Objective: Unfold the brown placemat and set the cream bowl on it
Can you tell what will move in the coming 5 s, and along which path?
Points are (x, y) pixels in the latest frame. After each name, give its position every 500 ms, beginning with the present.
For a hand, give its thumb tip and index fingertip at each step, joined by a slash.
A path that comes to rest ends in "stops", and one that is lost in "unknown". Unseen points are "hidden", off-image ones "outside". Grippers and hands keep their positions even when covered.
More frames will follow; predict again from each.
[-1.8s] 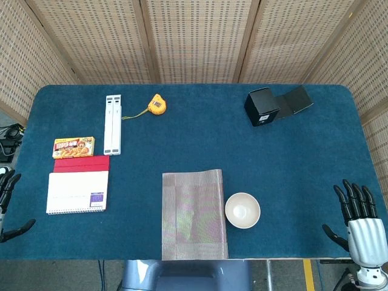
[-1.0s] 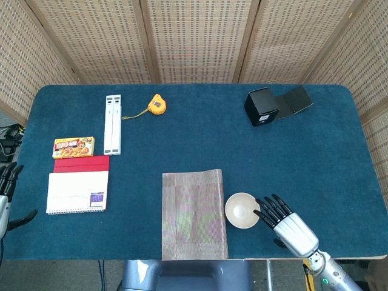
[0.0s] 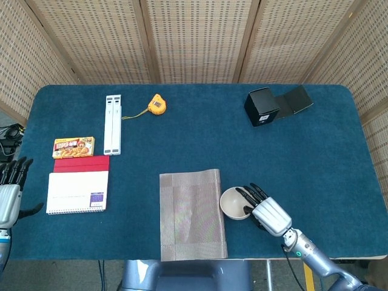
cream bowl: (237, 203) (255, 168) (275, 141) (285, 141) (288, 148) (290, 152) stops
left robot hand: (43, 204)/(33, 159) (43, 201)/(32, 157) (43, 199)/(32, 155) (44, 199)/(34, 156) (44, 199)/(34, 156) (44, 199)/(33, 156) (42, 198)/(31, 155) (40, 197)/(28, 153) (39, 196)/(26, 153) stops
right robot hand: (250, 215)/(244, 208) (265, 171)/(262, 164) (285, 140)/(283, 131) (294, 139)/(291, 130) (292, 156)/(285, 129) (269, 180)/(250, 150) (212, 200)/(195, 184) (170, 219)/(159, 210) (153, 228)/(140, 220) stops

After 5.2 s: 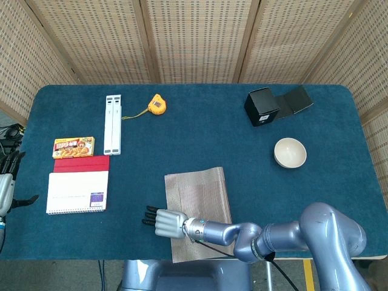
brown placemat: (199, 215) (202, 215) (202, 215) (203, 215) (203, 215) (203, 214) (204, 213) (205, 213) (213, 210) (230, 207) (240, 207)
left robot hand: (38, 196)/(25, 152) (38, 196)/(25, 152) (38, 196)/(25, 152) (38, 196)/(25, 152) (39, 196)/(25, 153) (39, 197)/(27, 153) (41, 198)/(28, 153) (42, 198)/(32, 154) (45, 201)/(35, 157) (46, 205)/(37, 161) (46, 205)/(37, 161)
right robot hand: (156, 226)/(142, 221) (159, 226)/(144, 220) (161, 226)/(146, 219) (164, 225)/(149, 219) (166, 224)/(150, 218) (166, 222)/(148, 215) (170, 215)/(151, 207) (192, 201)/(174, 190) (234, 191)/(218, 175) (276, 189)/(264, 170) (276, 190)/(270, 174)

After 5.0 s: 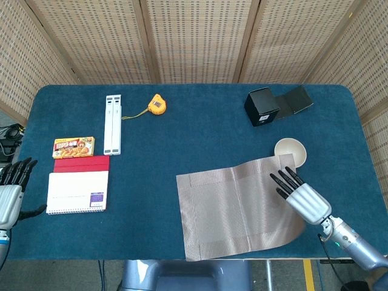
brown placemat: (240, 207) (242, 207) (242, 207) (242, 207) (242, 207) (242, 207) (244, 207) (244, 207) (247, 207) stops
left robot hand: (46, 205)/(37, 161) (60, 201)/(56, 156) (110, 202)/(130, 167) (156, 210)/(187, 191) (172, 217)/(205, 205) (182, 218)/(214, 210) (190, 218)/(218, 213) (194, 216)/(216, 212) (200, 214)/(213, 212) (202, 212)/(209, 210) (201, 213)/(206, 209)
right robot hand: (276, 190)/(270, 174) (324, 198)/(307, 159) (324, 198)/(332, 156) (329, 196)/(339, 154) (331, 196)/(341, 154) stops

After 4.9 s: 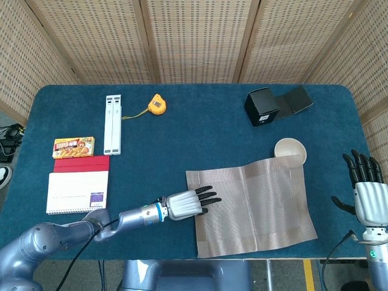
brown placemat: (250, 207) (244, 208) (230, 210) (216, 212) (205, 213) (196, 214) (192, 215) stops
left robot hand: (202, 213)/(208, 210) (194, 212)/(200, 208) (179, 212)/(185, 208) (165, 213)/(170, 209) (154, 213)/(159, 209) (145, 214)/(151, 210) (140, 215)/(149, 210) (120, 188)/(139, 163) (87, 176)/(89, 136) (71, 173)/(63, 128) (69, 172)/(61, 127)
right robot hand: (332, 196)/(343, 155) (330, 197)/(342, 155) (328, 199)/(339, 157) (327, 200)/(338, 157) (327, 200)/(337, 158) (326, 201)/(337, 159) (326, 202)/(336, 159) (325, 202)/(333, 160) (314, 202)/(314, 161) (304, 192)/(300, 153) (296, 181)/(291, 151)

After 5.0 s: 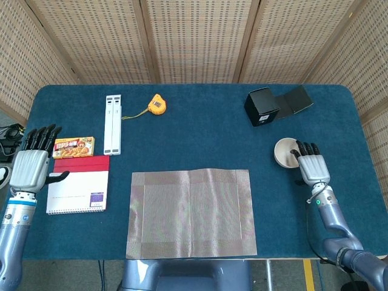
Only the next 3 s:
cream bowl: (290, 153) (286, 149) (257, 154) (202, 194) (183, 208) (190, 217) (193, 216)
right robot hand: (296, 181)/(291, 151) (292, 162)/(288, 153) (270, 165)/(266, 157) (217, 200)/(212, 195) (194, 212)/(188, 207) (200, 217)/(190, 209) (233, 210)/(214, 192)

